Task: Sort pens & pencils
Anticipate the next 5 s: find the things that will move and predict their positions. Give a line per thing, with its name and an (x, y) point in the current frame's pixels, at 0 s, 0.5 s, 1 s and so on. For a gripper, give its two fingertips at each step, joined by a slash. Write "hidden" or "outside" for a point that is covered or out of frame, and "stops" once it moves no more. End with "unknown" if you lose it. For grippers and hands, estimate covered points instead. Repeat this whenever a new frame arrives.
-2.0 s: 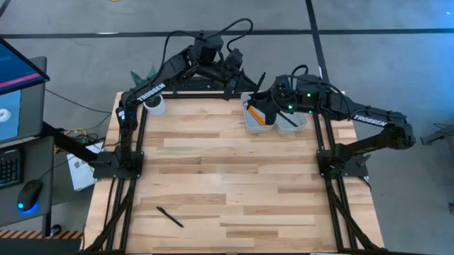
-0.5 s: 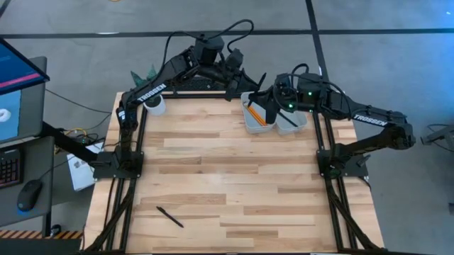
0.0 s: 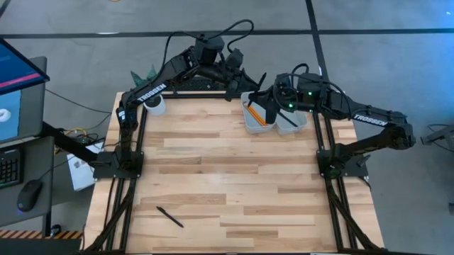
black pen: (257, 91) (257, 91) (258, 91) (269, 87) (280, 84) (286, 88) (285, 101) (285, 108) (285, 115) (284, 119) (283, 120)
robot's left gripper: (259, 87)/(259, 89) (260, 85)/(259, 89) (255, 78)/(254, 82) (241, 65)/(241, 70) (218, 66)/(219, 70) (195, 79)/(196, 83) (195, 85)/(197, 88) stops
robot's right gripper: (249, 98)/(250, 96) (249, 98)/(250, 95) (251, 98)/(252, 96) (261, 94)/(263, 92) (277, 89)/(279, 88) (283, 94)/(286, 93) (284, 108)/(286, 107) (288, 115)/(290, 113) (290, 121)/(292, 119) stops

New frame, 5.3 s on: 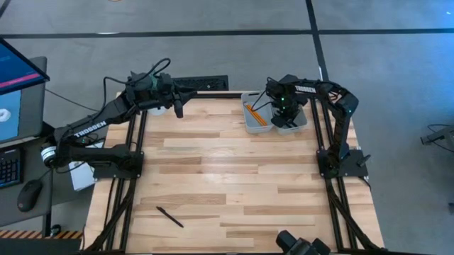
robot's left gripper: (195, 88)/(197, 92) (195, 88)/(197, 92) (195, 89)/(197, 92) (193, 86)/(195, 88) (192, 87)/(197, 91) (190, 91)/(196, 91) (187, 101)/(194, 102) (184, 121)/(193, 121) (180, 146)/(191, 146) (172, 167)/(183, 166) (165, 186)/(177, 184)
robot's right gripper: (289, 124)/(292, 121) (289, 115)/(292, 112) (287, 95)/(292, 93) (274, 98)/(278, 95) (269, 106)/(272, 102) (269, 105)/(272, 102) (269, 106)/(272, 101) (269, 106)/(272, 101) (269, 105)/(271, 101) (268, 105)/(271, 101) (267, 110)/(269, 105)

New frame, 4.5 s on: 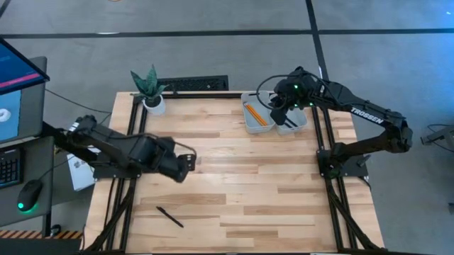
robot's left gripper: (173, 165)/(185, 165) (165, 185)/(177, 183) (162, 196)/(174, 196) (163, 195)/(174, 198) (164, 194)/(171, 203) (162, 196)/(160, 208) (165, 201)/(160, 212) stops
robot's right gripper: (268, 105)/(271, 101) (267, 109)/(269, 105) (267, 110)/(269, 106) (267, 110)/(269, 106) (266, 109)/(269, 105) (264, 111)/(267, 108) (261, 112)/(263, 109) stops

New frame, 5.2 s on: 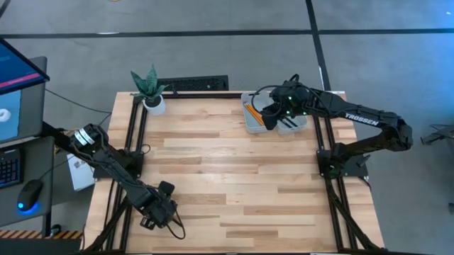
black pen: (170, 217) (169, 217) (169, 217) (169, 217) (169, 217) (170, 217) (170, 217) (170, 217) (171, 216) (174, 213) (181, 205)
robot's left gripper: (167, 203)/(162, 212) (166, 205)/(164, 210) (167, 205)/(164, 210) (166, 207)/(162, 210) (166, 207)/(162, 210) (165, 208)/(164, 210) (166, 208)/(165, 209) (166, 208)/(165, 209) (167, 206)/(165, 208) (169, 206)/(168, 208) (176, 204)/(175, 205)

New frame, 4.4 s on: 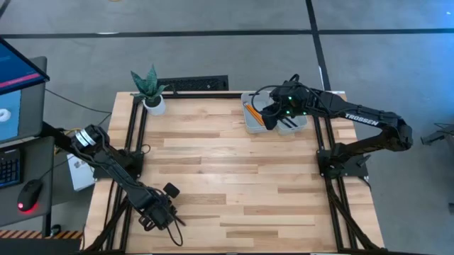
black pen: (172, 215) (179, 207) (187, 199) (197, 187) (214, 167) (227, 154) (229, 151) (231, 148) stops
robot's left gripper: (169, 206)/(167, 208) (175, 204)/(174, 206) (178, 196)/(177, 198) (186, 182)/(185, 184) (205, 161)/(204, 163) (218, 143)/(217, 146) (219, 142)/(218, 144) (224, 137)/(223, 139) stops
robot's right gripper: (260, 113)/(263, 110) (260, 113)/(263, 110) (259, 116)/(261, 113) (257, 130)/(259, 128) (260, 137)/(260, 134) (259, 145)/(260, 142) (249, 144)/(251, 139) (240, 154)/(243, 150) (233, 162)/(235, 158) (233, 160)/(235, 156) (230, 150)/(232, 146)

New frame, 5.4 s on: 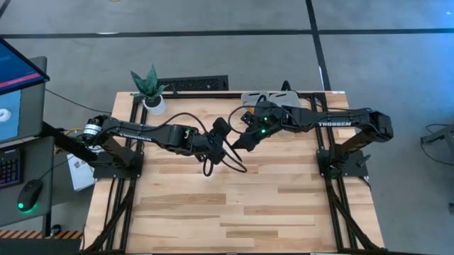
black pen: (231, 147) (231, 147) (231, 147) (231, 146) (231, 146) (231, 147) (230, 148) (230, 147) (230, 141) (235, 123) (249, 108)
robot's left gripper: (225, 137)/(224, 138) (226, 135)/(225, 137) (226, 134)/(225, 135) (226, 133)/(225, 135) (226, 133)/(225, 135) (226, 133)/(225, 135) (227, 133)/(224, 137) (225, 128)/(221, 133) (209, 115)/(207, 121) (189, 107)/(191, 115) (175, 103)/(180, 109)
robot's right gripper: (231, 148)/(234, 144) (233, 156)/(236, 152) (233, 156)/(235, 154) (234, 156)/(235, 154) (234, 156)/(235, 154) (234, 156)/(235, 154) (234, 156)/(235, 154) (234, 156)/(235, 154) (235, 155)/(236, 153) (236, 135)/(237, 134) (248, 114)/(249, 114)

